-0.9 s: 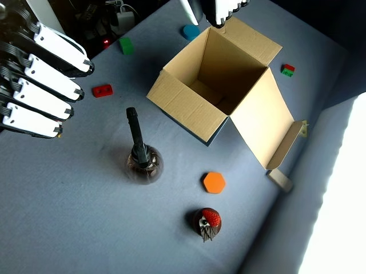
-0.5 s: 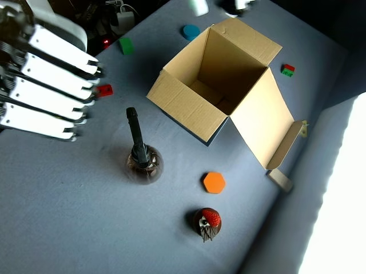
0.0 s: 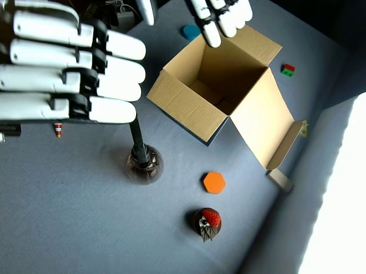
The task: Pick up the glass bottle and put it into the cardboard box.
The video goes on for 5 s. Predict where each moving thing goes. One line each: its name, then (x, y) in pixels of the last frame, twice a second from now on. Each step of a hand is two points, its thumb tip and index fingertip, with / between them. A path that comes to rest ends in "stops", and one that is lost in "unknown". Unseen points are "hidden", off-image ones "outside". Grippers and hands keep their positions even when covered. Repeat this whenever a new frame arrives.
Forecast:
glass spray bottle with black nozzle: (142, 154) (142, 154) (142, 154) (142, 154) (142, 154) (142, 154) (142, 154) (142, 154) (138, 149) (130, 118) (147, 70)
left robot hand: (77, 37)/(145, 50) (70, 66)/(149, 85) (86, 112)/(165, 121) (100, 141)/(177, 145) (109, 142)/(183, 148) (118, 143)/(189, 151) (124, 144)/(192, 153) (129, 150)/(174, 154) (120, 143)/(152, 142) (106, 106)/(137, 103) (117, 51)/(150, 39)
right robot hand: (151, 25)/(216, 47) (95, 2)/(158, 26) (102, 27)/(156, 49) (107, 46)/(155, 67) (106, 55)/(154, 77) (105, 64)/(153, 87) (107, 71)/(153, 93) (109, 73)/(154, 93) (109, 73)/(154, 94) (108, 72)/(152, 96) (108, 71)/(152, 96)

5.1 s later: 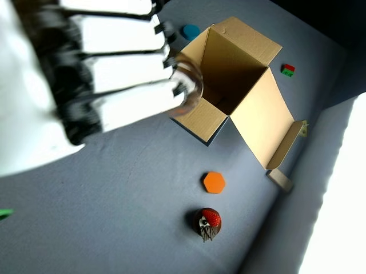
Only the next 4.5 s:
glass spray bottle with black nozzle: (152, 60) (213, 29) (216, 59) (209, 69) (208, 71) (206, 77) (204, 80) (201, 81) stops
left robot hand: (120, 40)/(154, 26) (192, 14)/(226, 6) (202, 45)/(234, 33) (198, 53)/(227, 40) (195, 53)/(227, 39) (192, 42)/(248, 21) (164, 33)/(241, 23) (115, 52)/(182, 73) (99, 58)/(138, 99) (99, 67)/(112, 93)
right robot hand: (108, 71)/(152, 96) (108, 71)/(152, 95) (108, 71)/(152, 95) (108, 71)/(152, 95) (108, 71)/(152, 95) (108, 71)/(152, 94) (103, 62)/(149, 84) (91, 40)/(145, 62) (106, 34)/(158, 60) (139, 27)/(168, 33)

